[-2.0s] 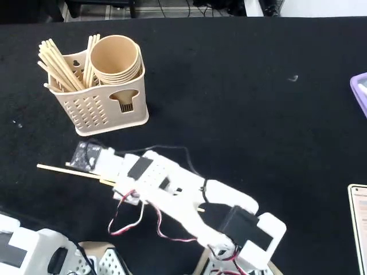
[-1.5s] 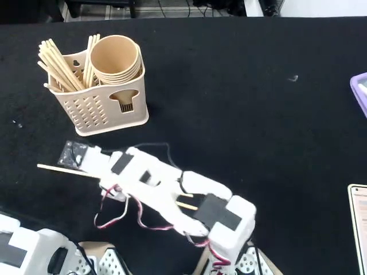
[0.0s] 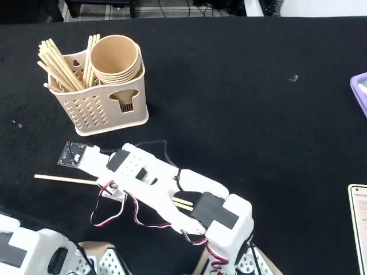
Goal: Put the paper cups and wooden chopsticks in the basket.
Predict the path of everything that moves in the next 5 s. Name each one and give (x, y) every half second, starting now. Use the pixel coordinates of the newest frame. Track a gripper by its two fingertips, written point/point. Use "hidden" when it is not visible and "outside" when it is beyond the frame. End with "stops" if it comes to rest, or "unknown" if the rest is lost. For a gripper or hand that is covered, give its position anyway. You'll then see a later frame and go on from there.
wooden chopstick: (89, 182) (89, 179) (89, 175) (89, 183) (86, 184) (78, 182) (85, 172) (95, 161) (103, 168) stops
wooden chopstick: (140, 189) (140, 188) (139, 187) (142, 190) (146, 192) (127, 185) (121, 169) (119, 150) (119, 144) (118, 187) (111, 205)
wooden chopstick: (140, 192) (140, 192) (139, 191) (141, 193) (144, 195) (151, 210) (148, 199) (143, 180) (139, 183) (132, 194) (132, 194)
left gripper: outside outside outside outside outside outside outside (41, 217)/(44, 211) (58, 220)/(61, 214) stops
right gripper: (118, 187)/(120, 182) (115, 184)/(118, 178) (113, 181)/(116, 175) (118, 190)/(121, 182) (121, 193)/(124, 184) (117, 189)/(120, 182) (118, 173)/(121, 167) (120, 155)/(124, 148) (109, 144)/(116, 133) (114, 166)/(124, 146) (119, 186)/(128, 166)

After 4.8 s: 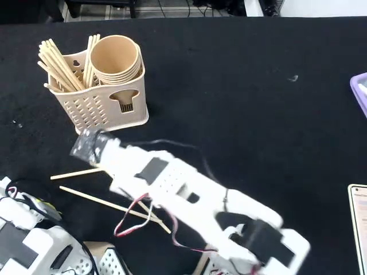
wooden chopstick: (103, 168) (103, 168) (103, 168) (103, 166) (104, 163) (104, 160) (104, 160) (104, 160) (109, 174) (113, 185) (112, 184)
wooden chopstick: (111, 205) (111, 205) (111, 205) (118, 199) (126, 193) (133, 188) stops
wooden chopstick: (132, 194) (132, 194) (132, 194) (138, 187) (144, 180) (149, 173) (149, 174) (149, 174) (153, 173) (156, 184) (151, 196)
right gripper: (118, 183)/(128, 163) (119, 191)/(128, 170) (120, 209)/(130, 175) (122, 201)/(131, 170) (123, 193)/(133, 165) (125, 186)/(134, 160) (124, 180)/(134, 156) (126, 175)/(134, 157) (131, 181)/(134, 174) (133, 191)/(135, 185) (130, 191)/(133, 185)

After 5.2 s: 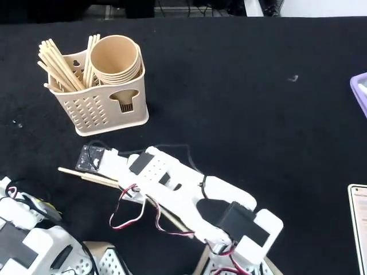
wooden chopstick: (112, 183) (103, 174) (70, 132) (62, 65) (65, 56) (68, 48) (80, 58) (90, 65) (92, 66) stops
wooden chopstick: (149, 201) (146, 194) (146, 191) (134, 213) (134, 213) (134, 213) (134, 213) (134, 213) (134, 213) (135, 209) (136, 204)
right gripper: (130, 191)/(132, 185) (122, 182)/(124, 176) (95, 151)/(98, 145) (67, 76)/(72, 70) (64, 60)/(71, 55) (62, 44)/(69, 40) (66, 48)/(80, 40) (76, 71)/(94, 59) (113, 167)/(124, 148) (128, 205)/(136, 184) (129, 205)/(136, 184)

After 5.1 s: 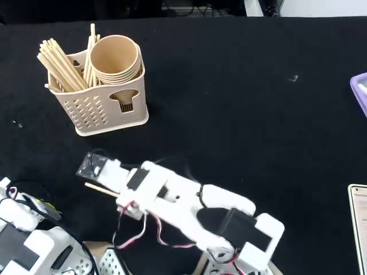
wooden chopstick: (134, 189) (136, 194) (162, 184) (188, 174) (209, 165) (209, 161) (210, 156) (191, 141) (160, 117) (129, 94) (92, 65)
wooden chopstick: (136, 203) (141, 202) (163, 187) (185, 173) (202, 162) (203, 162) (203, 162) (185, 146) (156, 119) (126, 93) (90, 63)
right gripper: (129, 205)/(136, 184) (131, 199)/(135, 192) (159, 189)/(163, 184) (187, 179)/(192, 175) (208, 169)/(214, 166) (205, 161)/(210, 158) (201, 152)/(207, 149) (182, 136)/(189, 133) (152, 115)/(160, 110) (122, 94)/(131, 88) (83, 61)/(92, 55)

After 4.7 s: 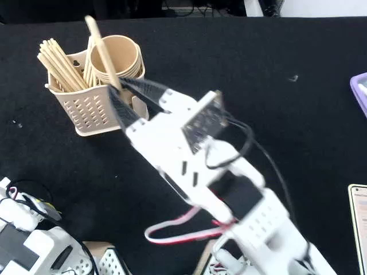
wooden chopstick: (116, 84) (76, 51) (61, 41) (71, 67) (87, 77) stops
wooden chopstick: (114, 82) (74, 50) (60, 40) (68, 67) (85, 81) stops
left gripper: (58, 220)/(61, 214) (58, 220)/(61, 214) (58, 220)/(61, 214) (58, 220)/(61, 214) (52, 211)/(56, 206) (55, 198)/(60, 194) (64, 198)/(70, 196) (73, 198)/(79, 197) (79, 198)/(85, 198) stops
right gripper: (110, 85)/(120, 79) (65, 44)/(74, 39) (48, 32)/(56, 25) (66, 31)/(73, 24) (149, 76)/(154, 72) (204, 143)/(211, 140) (211, 163)/(217, 161) (218, 183)/(224, 181) (222, 195)/(228, 194) stops

